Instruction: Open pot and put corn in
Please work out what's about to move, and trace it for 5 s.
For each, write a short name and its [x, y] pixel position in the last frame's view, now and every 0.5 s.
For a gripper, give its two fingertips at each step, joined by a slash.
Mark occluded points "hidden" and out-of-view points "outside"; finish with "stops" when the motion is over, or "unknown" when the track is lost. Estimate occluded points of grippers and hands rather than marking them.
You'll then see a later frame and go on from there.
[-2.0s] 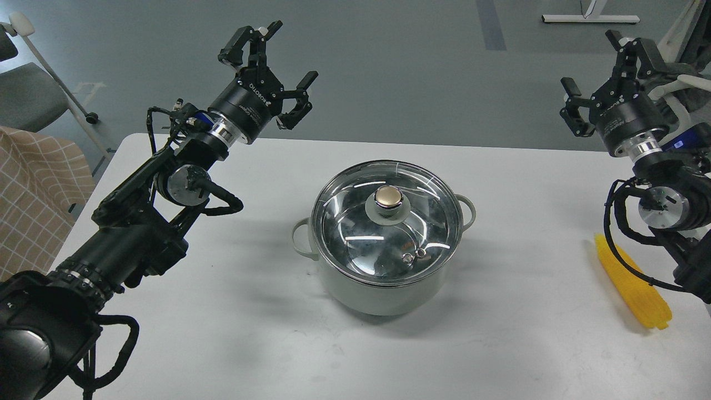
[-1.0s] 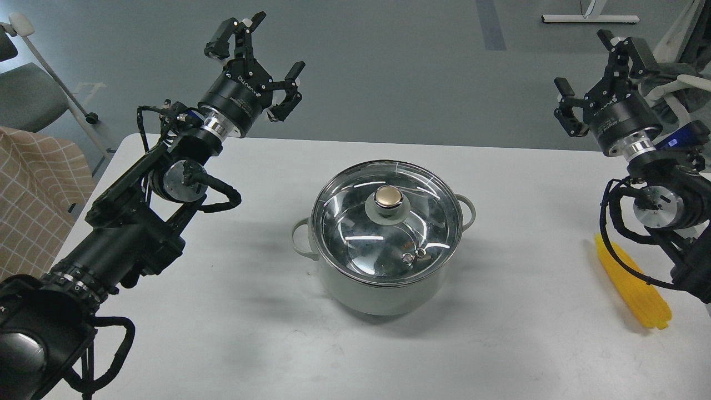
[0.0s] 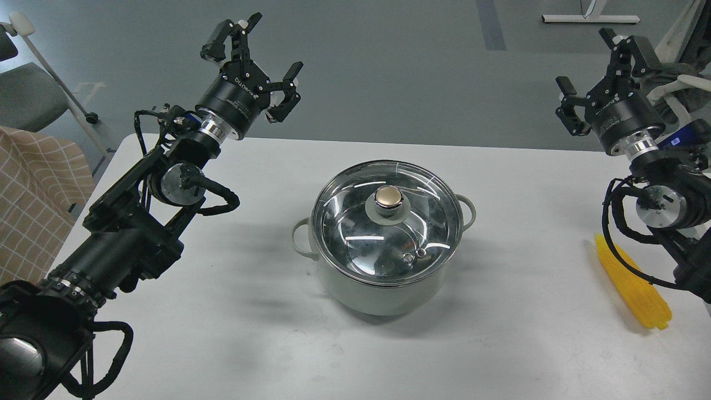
glass pot lid: [387, 220] [387, 220] [387, 220] [387, 220] [387, 220] [387, 220] [387, 220] [387, 220] [387, 220] [391, 207] [290, 198]
robot's left gripper: [257, 19]/[297, 62] [254, 14]/[294, 59] [254, 16]/[293, 61] outside/[265, 31] outside/[291, 4] [379, 117]/[350, 71] [427, 187]/[404, 143] [411, 208]/[389, 167] [404, 206]/[393, 188] [404, 185]/[403, 183] [273, 118]/[272, 115]
robot's right gripper: [600, 35]/[559, 79] [600, 35]/[559, 79] [600, 35]/[559, 79] [598, 40]/[559, 84] [603, 48]/[564, 91] [601, 52]/[562, 95] [608, 65]/[569, 106] [610, 69]/[571, 110] [607, 70]/[568, 111] [607, 70]/[569, 111] [613, 66]/[573, 107]

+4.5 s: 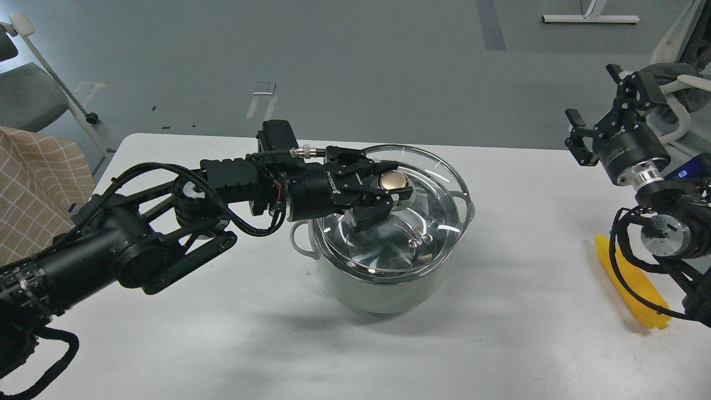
glass pot lid: [391, 207] [287, 198] [182, 189] [160, 226] [169, 243] [171, 248] stops
robot's left gripper: [405, 183]/[404, 180] [268, 116]/[267, 114] [172, 159]/[169, 157] [163, 205]/[158, 202] [174, 224]/[167, 220] [177, 230]/[164, 224] [179, 233]/[162, 226] [184, 240]/[149, 225] [184, 137]/[155, 137] outside outside
robot's right gripper: [607, 70]/[569, 111] [613, 66]/[573, 107] [608, 73]/[569, 114] [608, 76]/[569, 116] [606, 81]/[568, 121] [608, 82]/[570, 122] [609, 83]/[571, 123] [609, 83]/[571, 123] [610, 80]/[572, 120] [680, 21]/[634, 70] outside

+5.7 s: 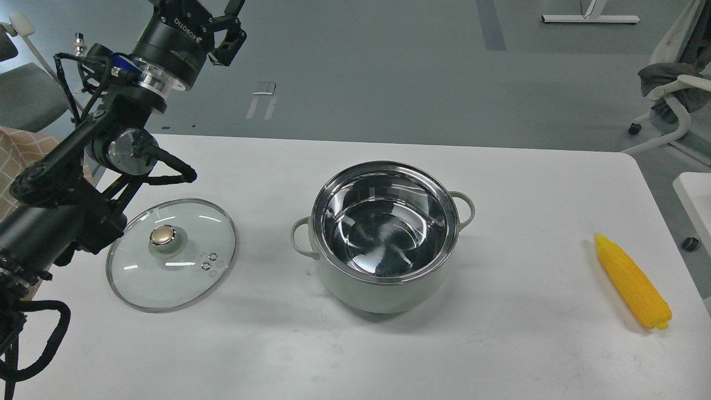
yellow corn cob: [633, 282] [633, 282] [633, 282] [633, 282] [633, 282] [631, 280] [644, 250] [656, 175] [596, 112] [498, 105] [419, 147]
robot's left gripper: outside outside outside/[275, 4] outside/[276, 6] outside/[273, 13] outside/[273, 14] outside/[273, 16] outside/[269, 12] outside/[282, 17] outside/[273, 16] outside/[260, 13]
robot's right gripper: outside outside [699, 252]/outside [642, 285]/[683, 273] [620, 291]/[654, 279] [625, 294]/[635, 290] [638, 276]/[638, 276] [661, 181]/[661, 181] [621, 126]/[621, 126] [495, 116]/[495, 116] [424, 162]/[424, 161]

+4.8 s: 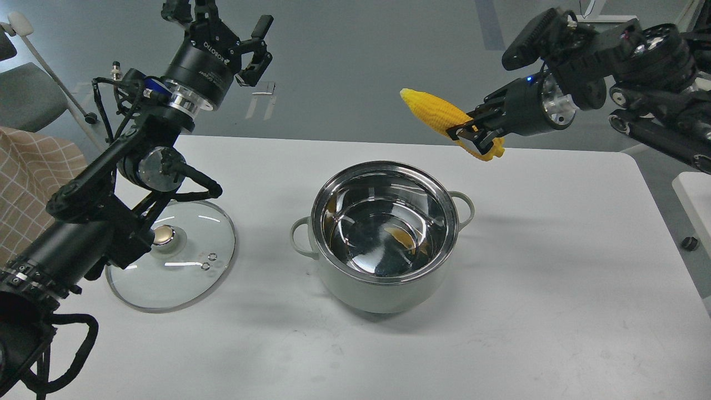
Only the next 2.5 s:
yellow corn cob: [452, 123] [387, 171] [386, 192] [389, 222] [388, 230] [388, 230]
robot's left gripper: outside/[265, 15] outside/[255, 9] outside/[249, 8] outside/[245, 7] outside/[238, 8] outside/[246, 47]
robot's right gripper: [458, 137]/[458, 137] [397, 184]/[400, 179] [392, 208]/[402, 190] [388, 224]/[405, 192] [385, 167]/[413, 138] [468, 4]/[489, 30]

